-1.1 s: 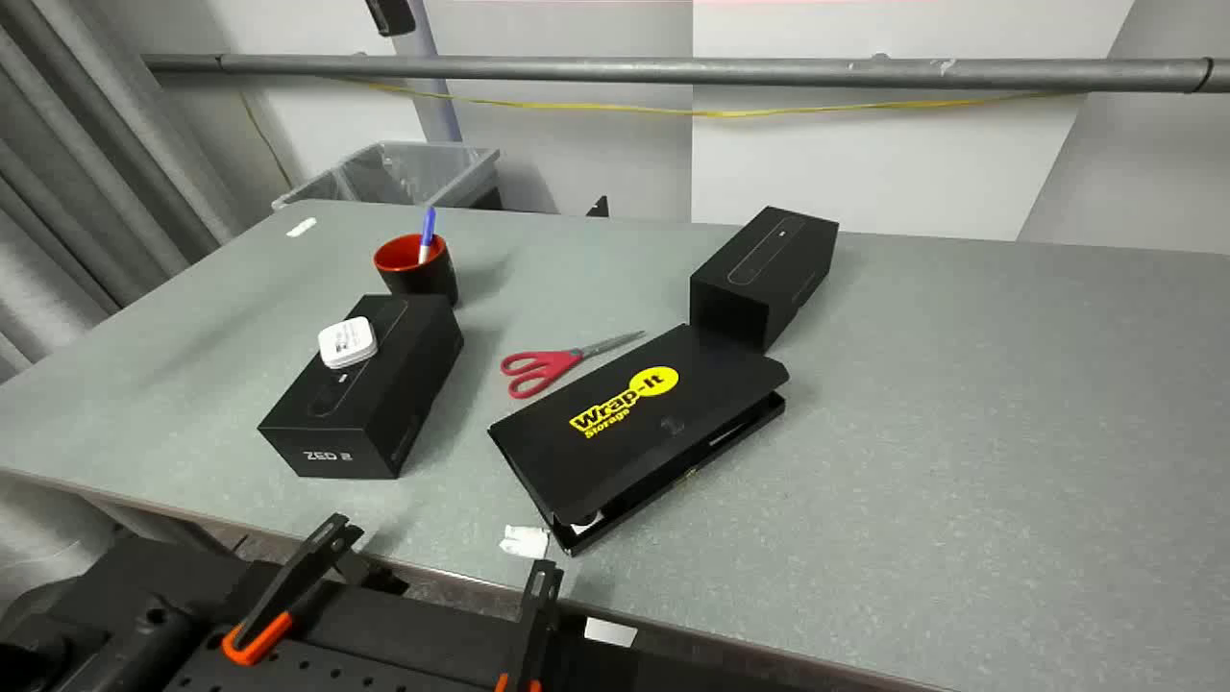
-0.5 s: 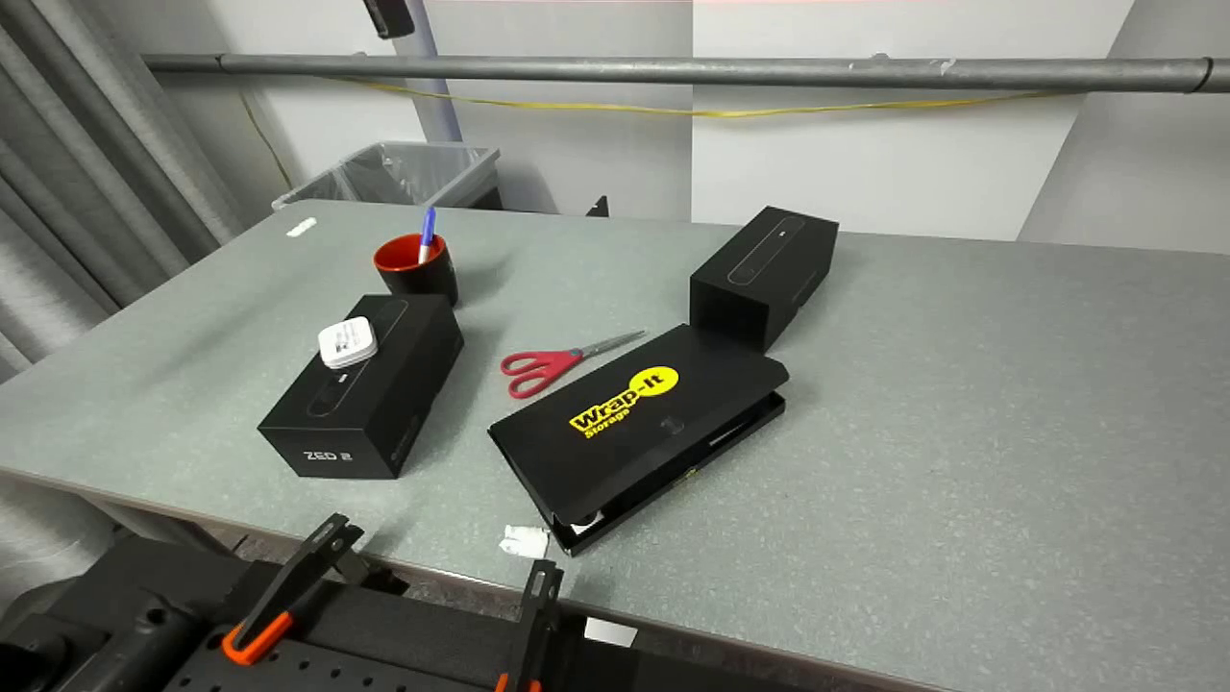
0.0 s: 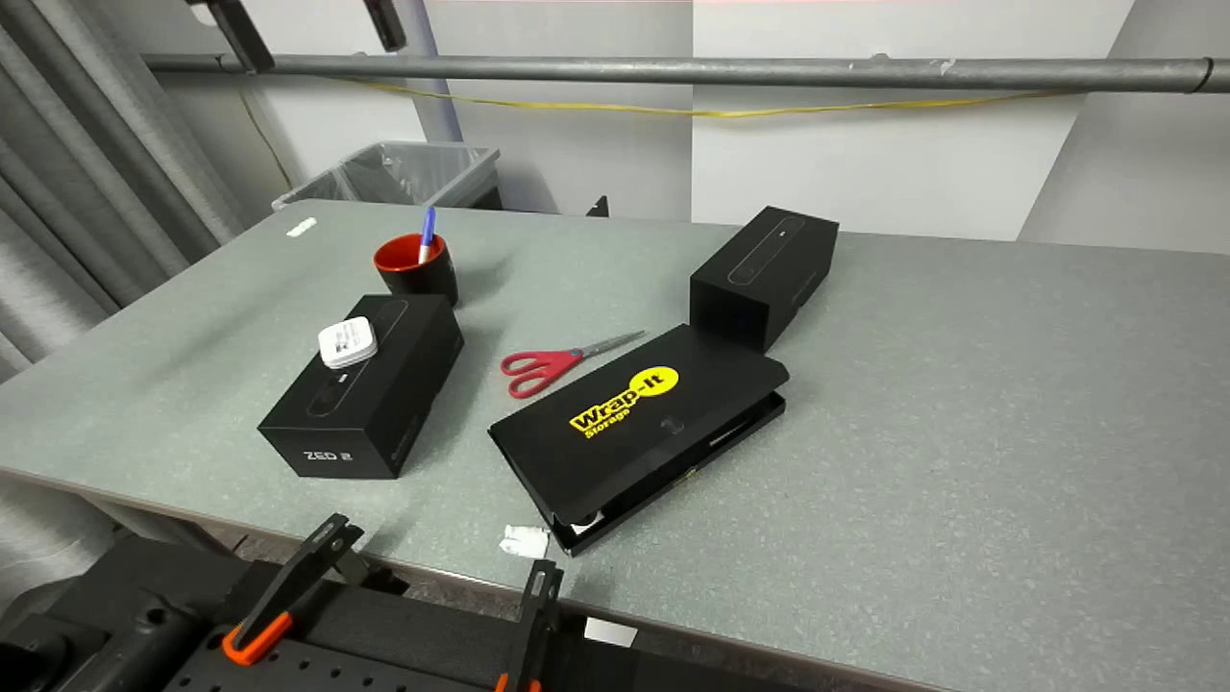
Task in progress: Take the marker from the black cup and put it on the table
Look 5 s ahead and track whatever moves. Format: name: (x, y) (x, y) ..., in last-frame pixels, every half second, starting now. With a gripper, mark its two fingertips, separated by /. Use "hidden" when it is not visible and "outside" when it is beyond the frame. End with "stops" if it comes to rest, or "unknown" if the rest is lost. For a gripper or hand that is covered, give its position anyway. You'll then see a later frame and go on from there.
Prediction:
blue and white marker: (425, 250) (425, 250) (425, 250) (425, 250) (425, 250) (425, 250) (425, 250) (425, 250) (425, 250) (424, 223) (423, 187)
gripper: (396, 43)/(274, 66) (373, 59)/(255, 81) (392, 89)/(288, 107) (421, 135)/(339, 140) (426, 148)/(349, 150) (440, 173)/(369, 175) (448, 198)/(383, 197) (455, 207)/(394, 207) (446, 213)/(408, 214) (433, 213)/(424, 213) (426, 173)/(417, 173)

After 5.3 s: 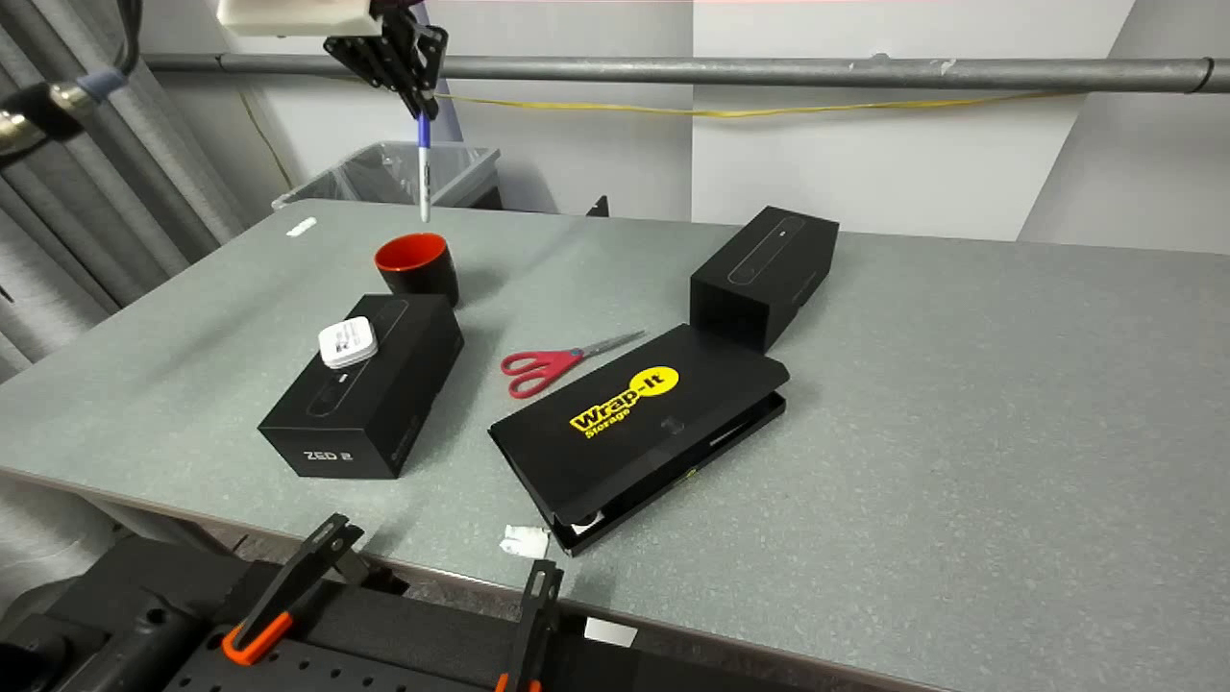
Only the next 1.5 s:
blue and white marker: (423, 163) (501, 240) (532, 287) (536, 304)
gripper: (431, 113)/(422, 113) (527, 184)/(518, 184) (542, 240)/(530, 241) (555, 222)/(511, 224)

